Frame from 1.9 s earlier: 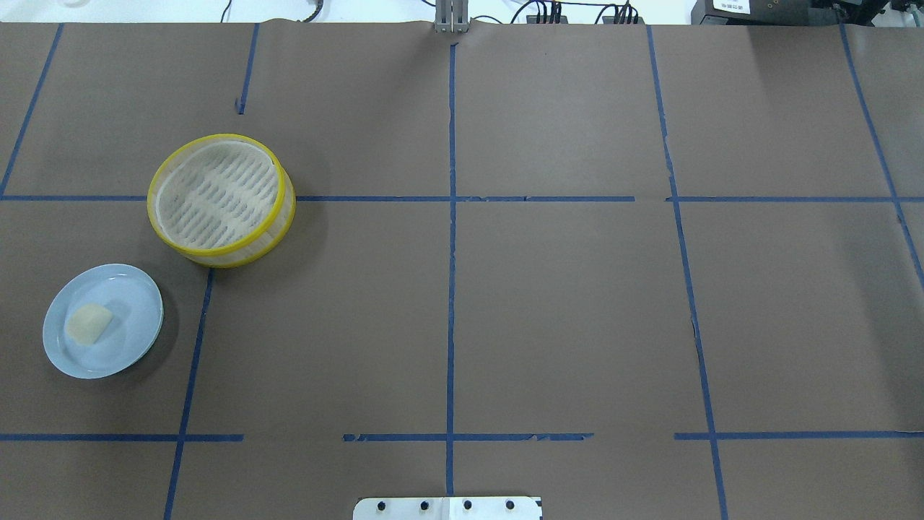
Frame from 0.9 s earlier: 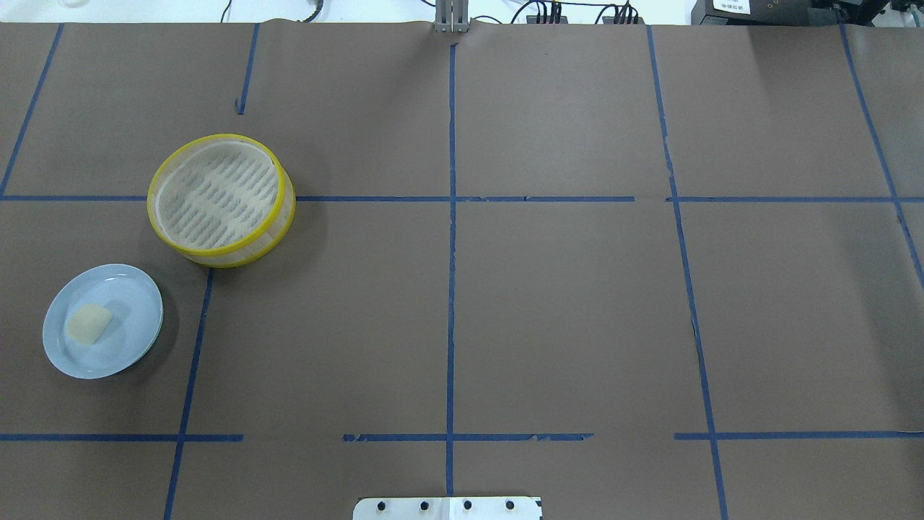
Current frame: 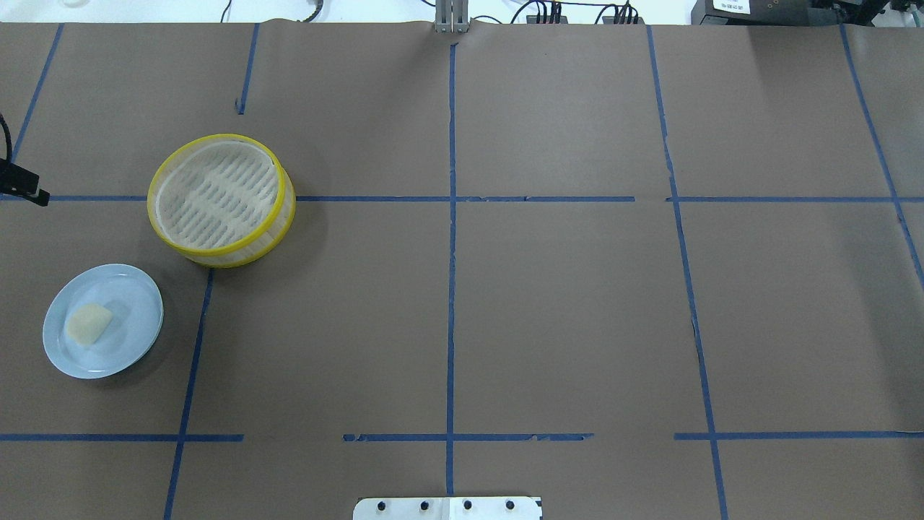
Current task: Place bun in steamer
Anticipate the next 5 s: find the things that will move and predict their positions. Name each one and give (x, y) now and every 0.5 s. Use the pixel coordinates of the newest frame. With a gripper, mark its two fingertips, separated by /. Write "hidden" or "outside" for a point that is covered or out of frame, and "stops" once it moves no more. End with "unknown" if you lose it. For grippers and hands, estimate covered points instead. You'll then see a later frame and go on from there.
white bun: (90, 324) (90, 324) (90, 324) (90, 324) (90, 324) (90, 324) (91, 324) (93, 323) (104, 306) (127, 258) (162, 215)
robot's left gripper: outside/(42, 201) (54, 242)/(108, 243) (64, 280)/(115, 290) (69, 295)/(117, 311) (68, 302)/(112, 316) (71, 310)/(110, 323) (79, 320)/(112, 330) (91, 323)/(105, 327) (104, 312)/(116, 315) (119, 257)/(131, 258) (162, 215)/(174, 213)

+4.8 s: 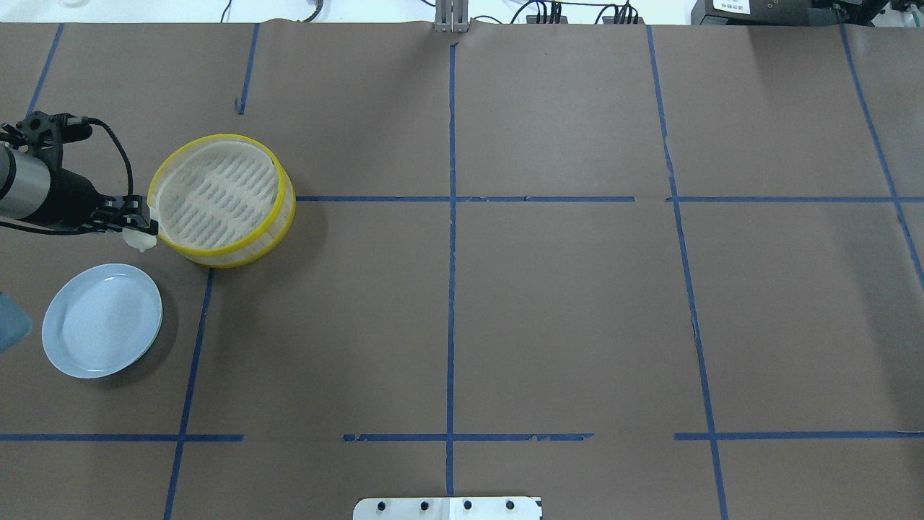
white bun: (139, 233) (185, 201) (210, 202) (221, 208) stops
robot's left gripper: (142, 230)/(154, 228) (188, 198)/(200, 196) (208, 200)/(221, 198) (217, 209)/(231, 206) (214, 213)/(235, 209) (206, 213)/(241, 207) (201, 209)/(239, 202) (172, 173)/(224, 165) (38, 129)/(97, 129) outside outside

